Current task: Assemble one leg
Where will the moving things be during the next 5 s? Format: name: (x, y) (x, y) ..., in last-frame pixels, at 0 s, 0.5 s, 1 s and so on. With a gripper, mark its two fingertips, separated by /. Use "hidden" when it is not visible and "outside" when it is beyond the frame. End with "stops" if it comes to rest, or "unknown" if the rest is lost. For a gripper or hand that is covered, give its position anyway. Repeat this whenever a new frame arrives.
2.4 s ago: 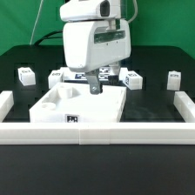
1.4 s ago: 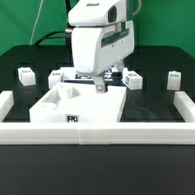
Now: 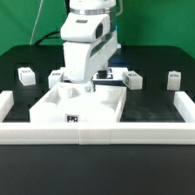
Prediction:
white square tabletop: (80, 104) (80, 104) (80, 104) (79, 104) (77, 104) (87, 107) (97, 108) (115, 109) (141, 109) (146, 109) (146, 109)
gripper: (91, 92)/(101, 79) (93, 96)/(102, 85) (94, 98)/(101, 88) (97, 94)/(99, 92) (98, 94)/(98, 93) (103, 94)/(103, 94) (109, 95)/(110, 94) (120, 96)/(120, 95) (143, 96)/(143, 95) (146, 97)/(145, 94) (147, 101)/(143, 90)

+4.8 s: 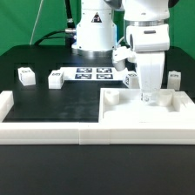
gripper: (147, 100)/(144, 91) (147, 102)/(143, 90) (147, 85)/(146, 75) (146, 80)/(147, 71) (136, 78)/(154, 71) (149, 74)/(175, 71) (159, 72)/(187, 71) (157, 72)/(185, 71) (158, 70)/(186, 70) (159, 73)/(186, 74) (162, 77)/(188, 77)

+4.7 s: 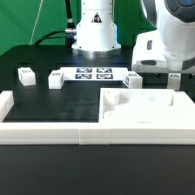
white tagged table leg: (174, 80) (174, 81) (173, 79) (170, 69) (168, 62) (167, 64) (166, 60) (163, 56) (162, 56) (164, 57) (167, 61)
gripper: (161, 75)/(188, 75) (161, 77)/(188, 78) (169, 77)/(180, 78) (168, 77)/(180, 77) (161, 56)/(174, 56) (164, 59)/(176, 59) (160, 56)/(174, 55) (161, 49)/(175, 47) (155, 50)/(169, 48) (154, 50)/(168, 48) (157, 53)/(172, 51)

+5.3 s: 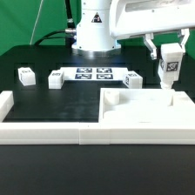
white tagged table leg: (170, 66) (167, 67) (171, 74) (175, 80) (178, 86) (180, 89) (180, 93) (180, 96) (184, 96) stops
gripper: (161, 58)/(176, 56) (159, 59)/(174, 58) (166, 75)/(182, 73) (167, 78)/(183, 76) (167, 79)/(183, 77) (171, 80)/(187, 78) (170, 86)/(186, 85) (169, 89)/(185, 87) (161, 91)/(192, 87) (160, 89)/outside (167, 73)/outside

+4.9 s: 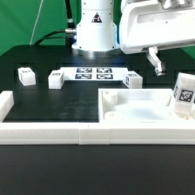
white tagged table leg: (184, 96) (184, 96) (184, 96) (184, 96) (183, 96) (181, 96) (180, 96) (179, 96) (180, 96) (182, 96) (182, 96)
gripper: (166, 72)/outside (167, 82)/outside (164, 83)/outside (163, 85)/outside (164, 86)/outside (172, 84)/(189, 82) (171, 84)/(189, 82) (176, 83)/(192, 84) (179, 83)/(193, 84) (170, 84)/outside (166, 90)/outside

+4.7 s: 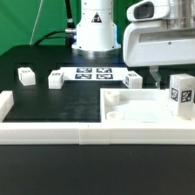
gripper: (167, 87)/outside (168, 91)/outside (174, 90)/(193, 87) (176, 90)/(192, 88) (175, 89)/(192, 90) (180, 88)/(193, 91) (179, 87)/outside (169, 88)/outside (170, 92)/outside (173, 94)/outside (179, 93)/(193, 91)

